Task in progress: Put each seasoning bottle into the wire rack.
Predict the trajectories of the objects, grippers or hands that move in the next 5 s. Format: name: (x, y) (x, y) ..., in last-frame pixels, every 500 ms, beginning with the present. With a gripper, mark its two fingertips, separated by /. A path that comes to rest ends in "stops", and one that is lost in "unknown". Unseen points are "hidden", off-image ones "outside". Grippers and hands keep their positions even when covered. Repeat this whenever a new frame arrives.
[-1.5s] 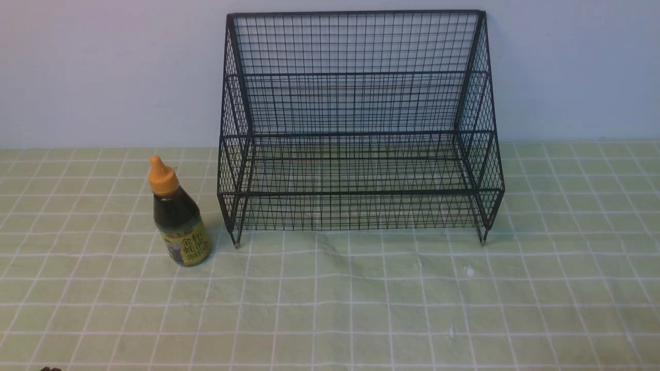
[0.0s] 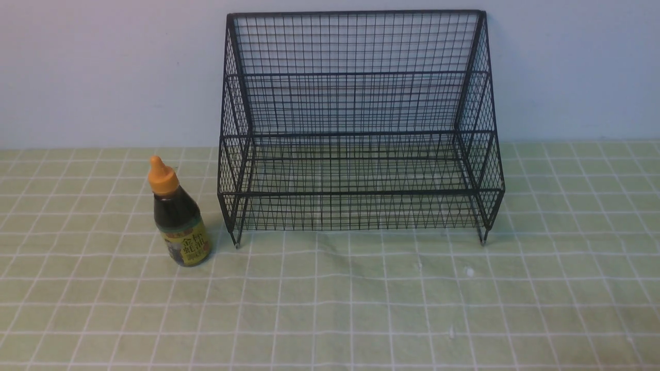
dark sauce bottle with orange cap: (179, 218) (179, 218) (179, 218) (178, 218) (172, 211) (150, 173) (163, 115) (245, 131) (263, 167) (266, 177) (266, 175)
black robot gripper: outside outside (129, 138)/(166, 145) (135, 154)/(169, 161) (137, 168)/(168, 174) (110, 126)/(144, 131) (112, 58)/(152, 61) (210, 74)/(247, 77) (239, 116)/(271, 121) (215, 104)/(248, 109) (172, 59)/(206, 65)

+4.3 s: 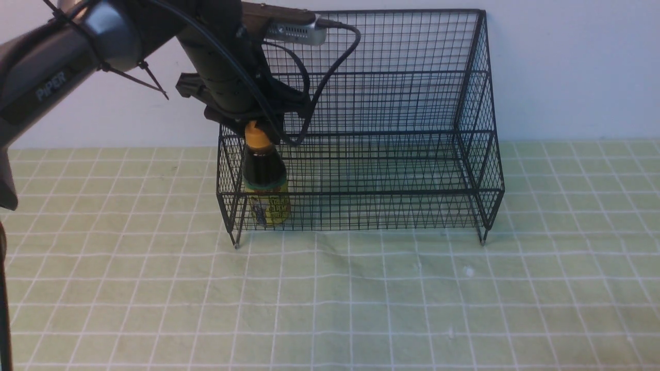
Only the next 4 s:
black robot gripper: (243, 134)/(275, 139) (172, 59)/(206, 65) outside outside outside outside outside (29, 367)/(41, 367) (29, 367)/(41, 367)

